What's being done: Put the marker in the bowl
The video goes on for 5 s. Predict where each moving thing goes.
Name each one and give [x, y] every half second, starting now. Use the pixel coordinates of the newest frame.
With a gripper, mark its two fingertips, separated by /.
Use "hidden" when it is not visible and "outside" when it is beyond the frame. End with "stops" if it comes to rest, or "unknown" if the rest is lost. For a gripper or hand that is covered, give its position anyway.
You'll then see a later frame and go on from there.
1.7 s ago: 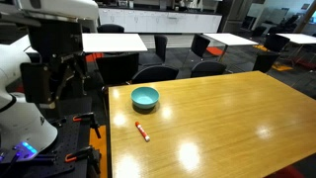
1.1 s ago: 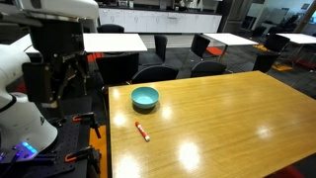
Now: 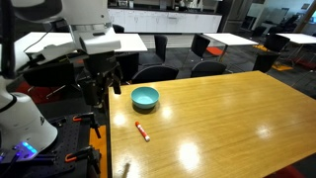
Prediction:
gripper: [105, 111]/[118, 94] [120, 113]/[130, 96] [124, 116]/[133, 101] [123, 118]/[136, 102] [127, 121]/[142, 107] [128, 126]/[143, 112] [130, 126]/[144, 114] [131, 132]/[145, 120] [132, 137]/[147, 126] [134, 136]/[149, 125] [137, 136]/[151, 126]

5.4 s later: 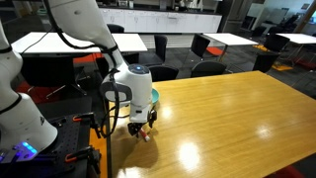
red and white marker: [142, 132] [142, 132] [142, 132] [144, 131] [149, 129] [155, 118] [159, 106] [157, 92] [153, 83] [148, 79] [144, 76]
gripper: [138, 137]/[150, 128] [139, 137]/[150, 129] [143, 136]/[147, 132] [144, 136]/[147, 134] [150, 135]/[153, 133] [158, 127]/[161, 124] [161, 109]/[164, 106] [160, 93]/[162, 90] [154, 84]/[156, 82] [148, 80]/[151, 78] [144, 77]/[147, 75]

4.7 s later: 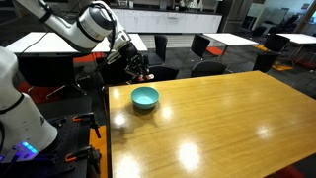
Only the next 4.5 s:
red and white marker: [146, 78] [143, 76] [144, 77] [146, 80] [147, 84] [147, 88] [145, 95] [143, 100] stops
gripper: [147, 80]/[149, 77] [144, 77]/[146, 75] [144, 79]/[147, 77] [147, 82]/[149, 80] [147, 85]/[150, 84] [147, 89]/[150, 88] [144, 92]/[150, 89] [143, 91]/[156, 85] [143, 88]/[156, 82] [140, 87]/[153, 80]

